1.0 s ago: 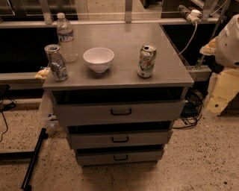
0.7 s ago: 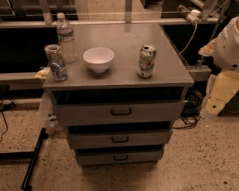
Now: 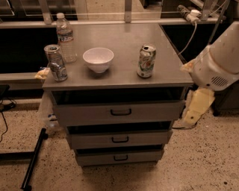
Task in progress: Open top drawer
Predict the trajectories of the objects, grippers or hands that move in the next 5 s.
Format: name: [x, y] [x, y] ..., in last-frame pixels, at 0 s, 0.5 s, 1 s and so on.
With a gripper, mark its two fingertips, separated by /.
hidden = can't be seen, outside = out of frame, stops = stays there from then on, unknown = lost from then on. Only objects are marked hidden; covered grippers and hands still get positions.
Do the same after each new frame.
robot gripper: [181, 69]/[187, 125] [174, 82]/[179, 134] [169, 89]/[173, 140] [166, 94]/[170, 143] [161, 95]/[163, 141] [155, 94]/[157, 136] [148, 94]/[150, 131] [150, 94]/[152, 132] [149, 96]/[152, 134] [151, 98]/[155, 136] [152, 101]/[159, 140]

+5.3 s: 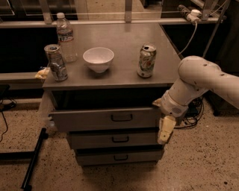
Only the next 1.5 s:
robot gripper: [153, 103]/[161, 143] [153, 107]/[163, 147] [157, 117]/[170, 158] [163, 130]/[179, 171]

